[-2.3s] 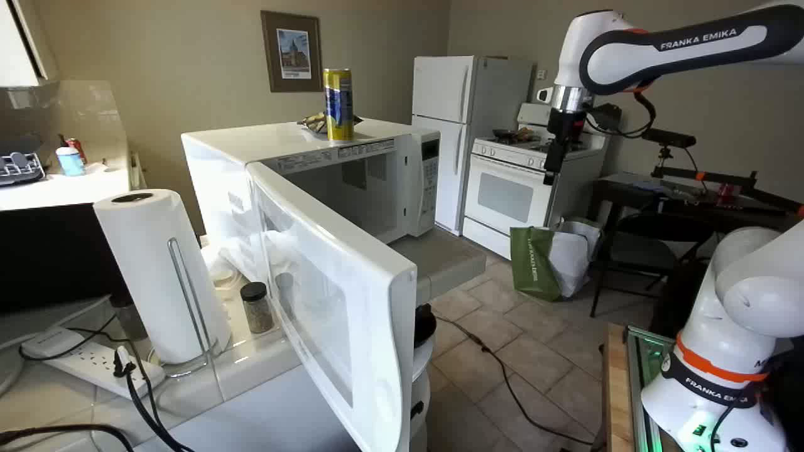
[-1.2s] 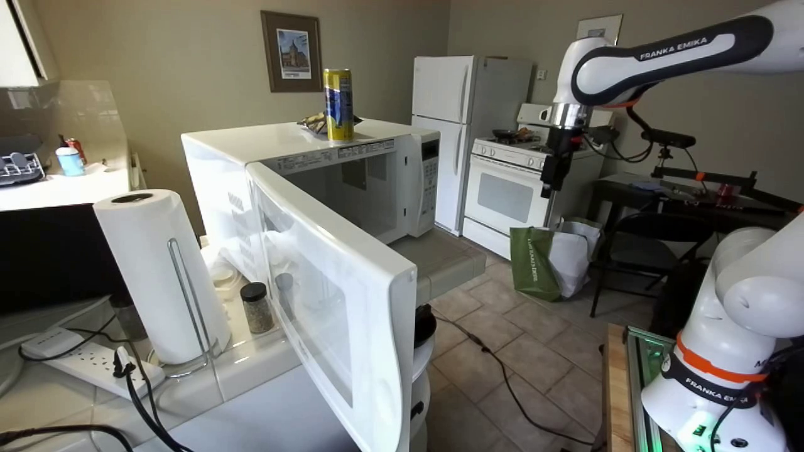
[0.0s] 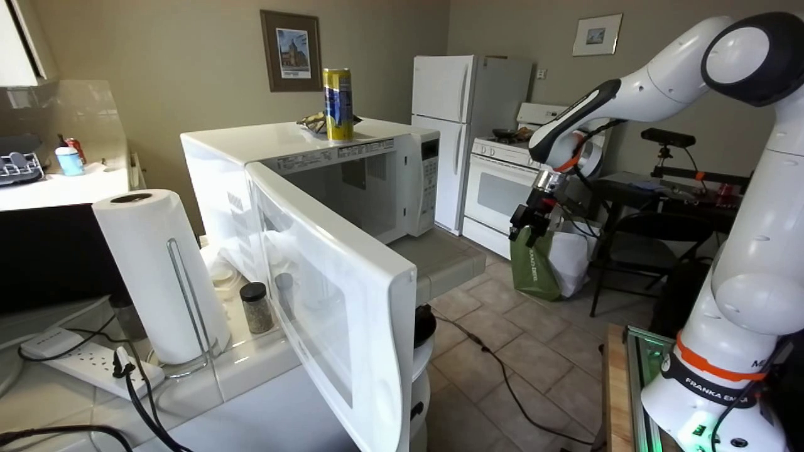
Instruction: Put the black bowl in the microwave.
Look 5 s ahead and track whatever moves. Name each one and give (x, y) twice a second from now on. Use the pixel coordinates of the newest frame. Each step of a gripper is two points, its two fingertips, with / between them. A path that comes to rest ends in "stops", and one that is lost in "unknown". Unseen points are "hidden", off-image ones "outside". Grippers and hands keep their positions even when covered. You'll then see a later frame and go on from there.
gripper: (528, 247)/(513, 242) (526, 249)/(511, 243) (513, 271)/(500, 264) (493, 289)/(481, 279) (472, 301)/(462, 290) (466, 308)/(456, 298) (466, 307)/(456, 297) (464, 308)/(454, 298) (453, 312)/(443, 302) (442, 319)/(434, 311) (437, 321)/(429, 314)

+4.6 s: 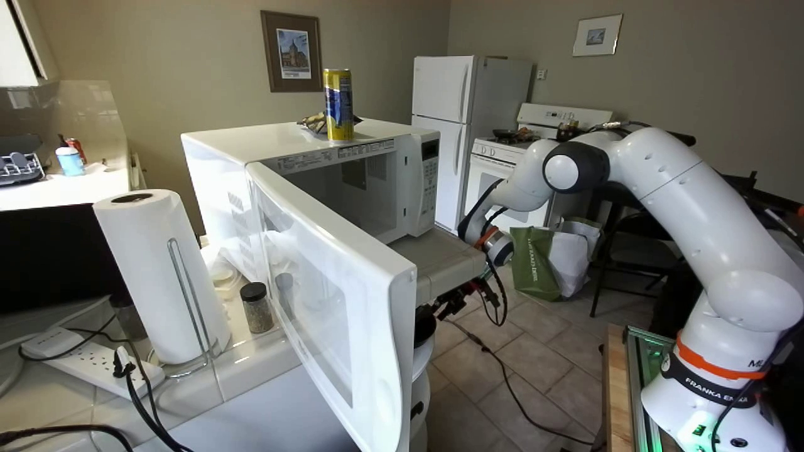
black bowl: (410, 325) (410, 325) (410, 325) (419, 317) (429, 308) (450, 300) (495, 294) (524, 296) (542, 296) (497, 269) (442, 238)
gripper: (440, 320)/(433, 313) (436, 321)/(429, 315) (431, 323)/(426, 319) (429, 322)/(428, 322) (434, 314)/(433, 313) (465, 290)/(464, 289) (504, 281)/(503, 281) (532, 283)/(533, 283) (538, 283)/(538, 282) (514, 260)/(514, 259) (463, 233)/(462, 231)

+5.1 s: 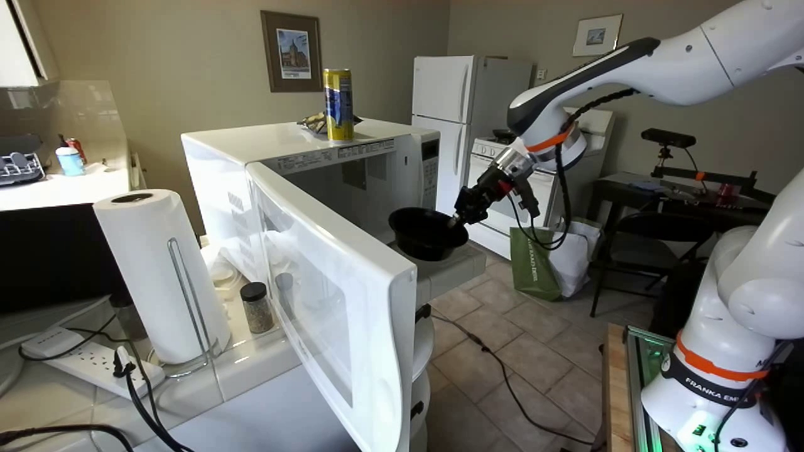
black bowl: (427, 234) (385, 232) (373, 222) (369, 222) (351, 220) (337, 219) (328, 217) (321, 218) stops
gripper: (450, 232)/(449, 231) (413, 233)/(411, 231) (403, 225)/(401, 224) (402, 224)/(400, 223) (380, 229)/(378, 228) (364, 225)/(362, 223) (357, 224)/(355, 222) (349, 227)/(347, 225) (344, 228)/(341, 224) (346, 232)/(331, 212) (353, 225)/(332, 198)

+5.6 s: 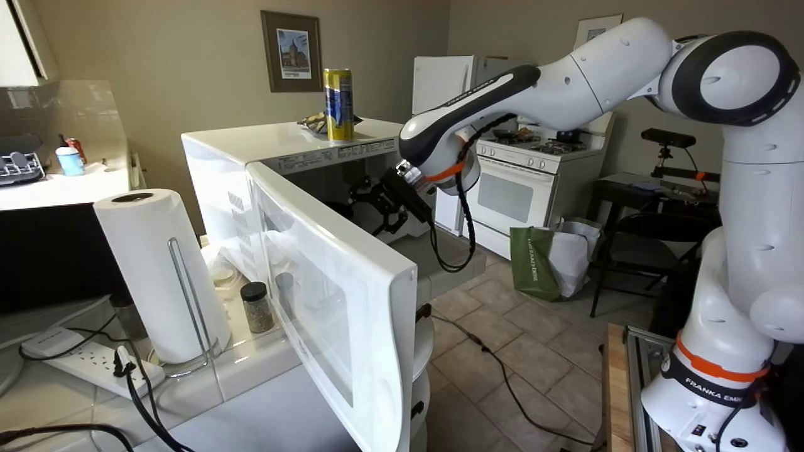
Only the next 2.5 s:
gripper: (371, 236)/(345, 213) (380, 237)/(353, 217) (410, 251)/(383, 243) (435, 235)/(409, 241) (449, 200)/(421, 205) (476, 164)/(450, 166)

